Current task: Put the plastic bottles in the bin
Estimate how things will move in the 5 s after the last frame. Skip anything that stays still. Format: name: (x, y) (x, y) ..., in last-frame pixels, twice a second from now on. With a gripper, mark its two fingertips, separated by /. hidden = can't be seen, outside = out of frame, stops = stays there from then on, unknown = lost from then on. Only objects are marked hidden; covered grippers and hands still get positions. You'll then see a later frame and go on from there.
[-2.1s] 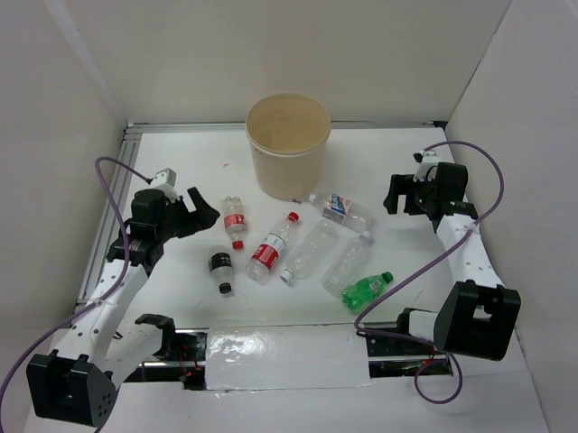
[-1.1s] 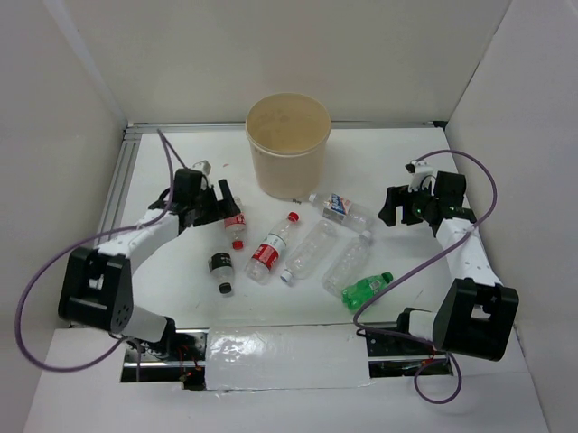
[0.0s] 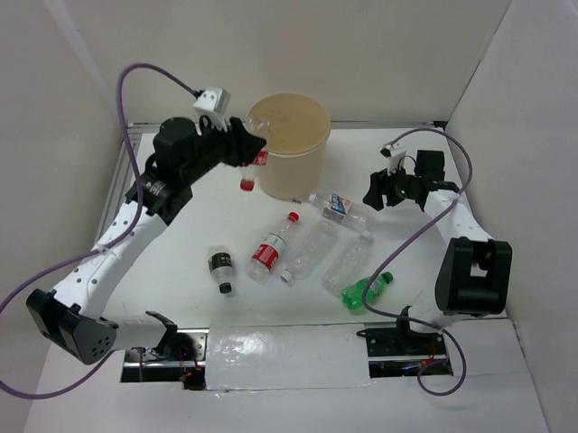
small red-label bottle: (255, 153) (285, 133) hidden (285, 163) (284, 163) hidden hidden hidden hidden hidden hidden
clear bottle with blue and orange label: (342, 211) (342, 211) (340, 210) (359, 189) (321, 119) (292, 120) (287, 152) (290, 152) stops
small black-label bottle: (220, 269) (220, 269) (220, 269) (220, 269) (223, 268) (233, 246) (244, 205) (285, 121) hidden hidden hidden
clear bottle with blue-white cap: (309, 252) (309, 252) (309, 252) (309, 252) (309, 252) (309, 252) (309, 252) (309, 252) (309, 252) (311, 241) (314, 155)
robot's left gripper: (252, 137)/(266, 141) (276, 113)/(301, 113) (256, 122)/(286, 124) (209, 250)/(239, 244) (211, 265)/(241, 258) (218, 272)/(235, 268) (240, 200)/(259, 198) (294, 110)/(317, 110) (269, 127)/(303, 132) (226, 237)/(255, 241) (239, 237)/(266, 241)
robot's right gripper: (363, 200)/(379, 191) (342, 205)/(359, 188) (335, 215)/(347, 201) (359, 201)/(367, 190) (326, 124)/(335, 109) (287, 123)/(299, 101) (332, 147)/(334, 140) (330, 242)/(328, 215) (324, 261)/(312, 236) (321, 256)/(313, 243) (317, 152)/(321, 130)

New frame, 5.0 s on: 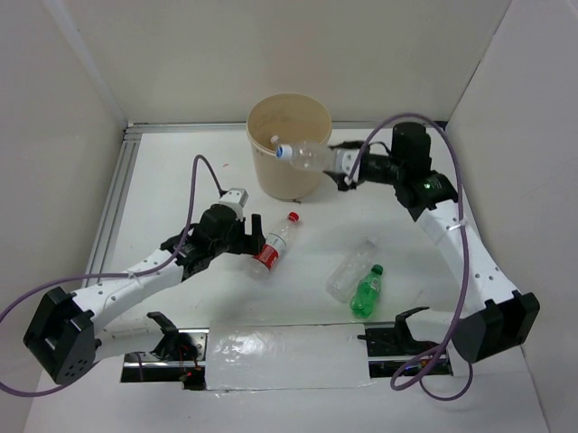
large red-label bottle: (272, 248) (273, 245) (289, 205) (307, 117) (291, 126) (272, 130) stops
clear bottle with blue-white cap: (317, 158) (284, 130) (293, 142) (295, 145) (295, 145) stops
clear bottle with white cap: (352, 271) (352, 271) (352, 271) (352, 271) (351, 270) (348, 269) (321, 149) (295, 137) (300, 132) stops
green bottle: (367, 292) (367, 292) (367, 292) (367, 292) (368, 293) (373, 295) (373, 295) (373, 295) (373, 295) (367, 290) (333, 245)
robot's left gripper: (237, 236)/(264, 240) (249, 245)/(274, 252) (271, 238)/(276, 240) (301, 114)/(309, 116) (269, 118)/(299, 122) (252, 194)/(280, 205) (260, 248)/(285, 257) (309, 240)/(330, 255) (356, 268)/(373, 287) (364, 287)/(382, 308) (327, 246)/(341, 256)
robot's right gripper: (322, 169)/(325, 148) (287, 121)/(296, 91) (350, 124)/(360, 106) (362, 232)/(369, 205) (359, 271)/(351, 240) (347, 276)/(341, 264) (313, 151)/(315, 133) (287, 126)/(298, 100) (408, 140)/(434, 128) (408, 177)/(431, 172) (410, 187)/(413, 186)

